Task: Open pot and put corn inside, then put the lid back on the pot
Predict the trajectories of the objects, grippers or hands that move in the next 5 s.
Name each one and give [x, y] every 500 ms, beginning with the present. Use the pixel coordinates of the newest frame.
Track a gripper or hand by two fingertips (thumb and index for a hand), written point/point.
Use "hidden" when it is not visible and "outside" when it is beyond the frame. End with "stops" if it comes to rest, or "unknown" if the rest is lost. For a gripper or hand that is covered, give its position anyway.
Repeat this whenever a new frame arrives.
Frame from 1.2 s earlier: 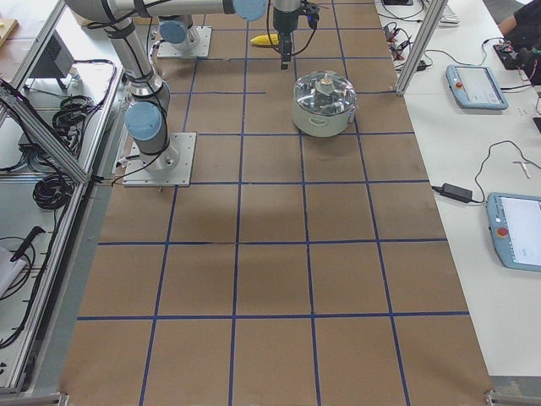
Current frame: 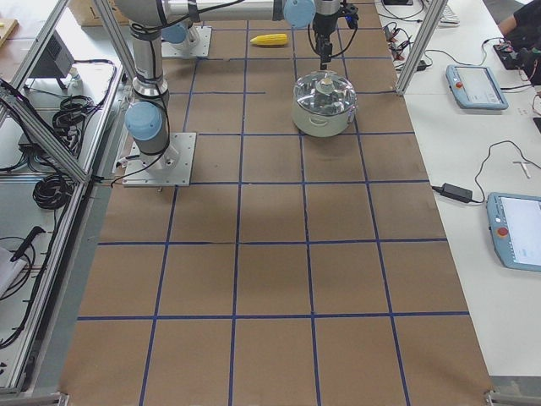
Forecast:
glass pot lid: [325, 92] [325, 92] [325, 92] [325, 92] [325, 92] [324, 92] [321, 86] [305, 65] [278, 70] [275, 73] [274, 74]
robot's left gripper: outside outside outside outside outside outside outside outside [284, 0]/[283, 10] [281, 21]/[280, 31] [279, 35]/[279, 45]
robot's right gripper: [318, 56]/[322, 71] [331, 66]/[337, 81] [327, 77]/[333, 91] [327, 78]/[332, 91] [325, 81]/[329, 92] [324, 82]/[328, 92] [323, 78]/[326, 86] [307, 52]/[310, 60] [279, 57]/[281, 66] [275, 62]/[277, 71] [276, 61]/[277, 70]

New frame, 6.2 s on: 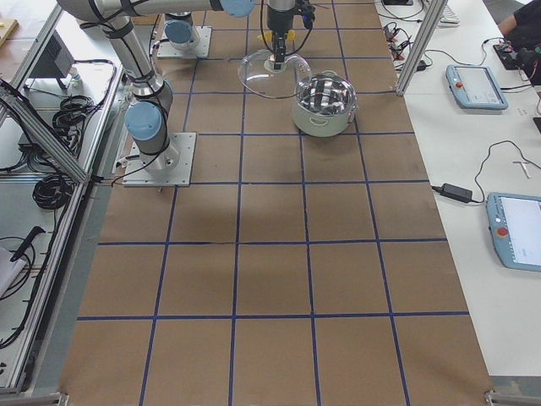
glass pot lid: [275, 74] [272, 78] [270, 81] [266, 84] [263, 85] [263, 85] [263, 85] [264, 84] [266, 80] [288, 74] [317, 67]
yellow corn cob: [276, 36] [290, 40] [304, 44] [315, 52] [322, 65] [327, 80] [326, 97] [325, 108] stops
robot's left gripper: [285, 38]/[285, 41] [301, 38]/[302, 41] [316, 45]/[316, 47] [325, 51]/[325, 54] [331, 65]/[332, 68] [340, 77]/[341, 80] [329, 64]/[331, 75] [313, 27]/[315, 38] outside/[295, 8] outside outside
robot's right gripper: [276, 61]/[278, 71] [276, 62]/[277, 71] [274, 69]/[275, 77] [269, 72]/[270, 80] [265, 73]/[267, 81] [265, 73]/[267, 81] [265, 73]/[267, 81] [266, 73]/[267, 80] [266, 71]/[268, 79] [288, 59]/[290, 68] [318, 58]/[322, 66]

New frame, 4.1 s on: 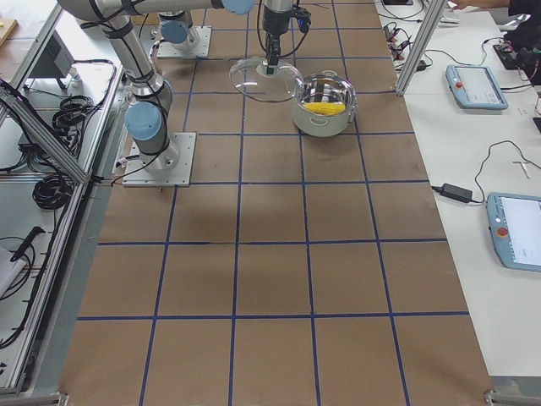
glass pot lid: [266, 79] [297, 72] [319, 69] [323, 75] [325, 80] [326, 85] [325, 89] stops
human hand: [454, 7]/[448, 8] [453, 6]/[448, 7] [456, 6]/[452, 8] [464, 5]/[461, 10] [462, 4]/[459, 8] [460, 3]/[457, 7] stops
robot's left gripper: outside/[290, 2] outside outside outside outside outside outside outside outside stops
robot's right gripper: [269, 68]/[270, 76] [298, 56]/[301, 65] [321, 60]/[325, 69] [324, 65]/[328, 73] [327, 68]/[331, 76] [328, 73]/[332, 81] [327, 80]/[331, 89] stops

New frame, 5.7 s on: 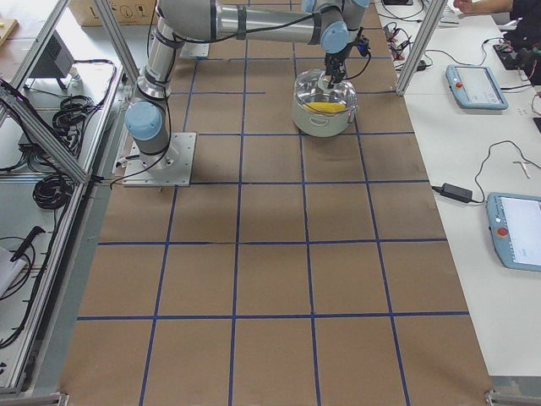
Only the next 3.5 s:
robot's right gripper: [326, 82]/[330, 90] [326, 81]/[329, 89] [325, 81]/[328, 89] [326, 81]/[329, 89] [327, 82]/[330, 90] [328, 79]/[333, 91] [328, 72]/[334, 87] [309, 55]/[315, 70]

